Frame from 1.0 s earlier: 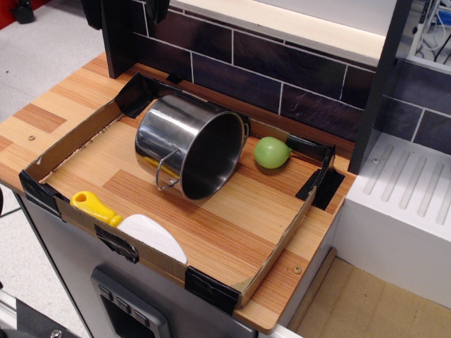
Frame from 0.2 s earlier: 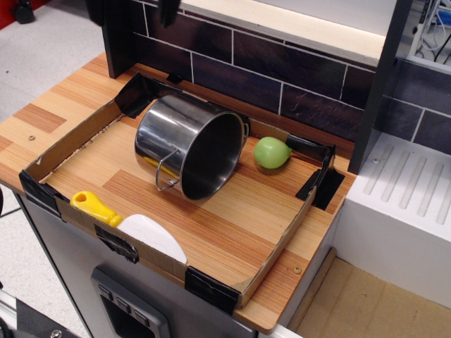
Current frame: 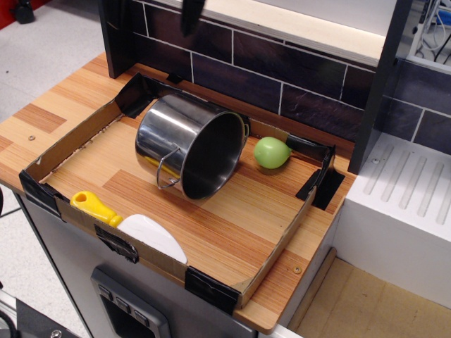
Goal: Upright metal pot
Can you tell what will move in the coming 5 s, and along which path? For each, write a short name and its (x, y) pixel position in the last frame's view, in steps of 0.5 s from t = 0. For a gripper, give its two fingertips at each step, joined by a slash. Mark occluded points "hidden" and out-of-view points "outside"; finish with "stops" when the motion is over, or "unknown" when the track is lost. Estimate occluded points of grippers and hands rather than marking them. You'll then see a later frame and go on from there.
metal pot: (191, 147) (191, 147) (191, 147) (190, 147) (187, 147) (186, 147) (196, 134) (186, 115) (179, 106) (172, 129) (178, 149)
black robot gripper: (116, 28)/(187, 36) (154, 83)/(226, 107) (162, 113)/(228, 142) (150, 118)/(210, 146) (136, 131)/(195, 159) (132, 148)/(185, 173) (147, 153)/(188, 168) (140, 128)/(180, 138) (130, 108)/(169, 112) (111, 120)/(144, 122) (108, 142)/(148, 144)

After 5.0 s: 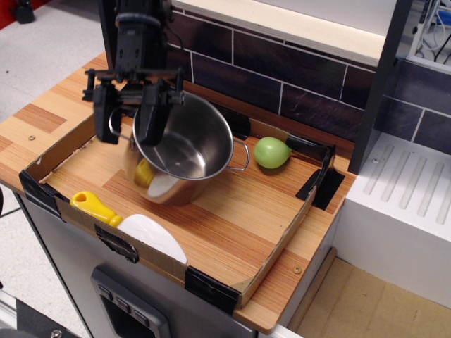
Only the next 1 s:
metal pot: (178, 149) (177, 154) (175, 160)
black robot gripper: (108, 142)/(148, 144) (103, 117)/(154, 127) (99, 92)/(160, 111)

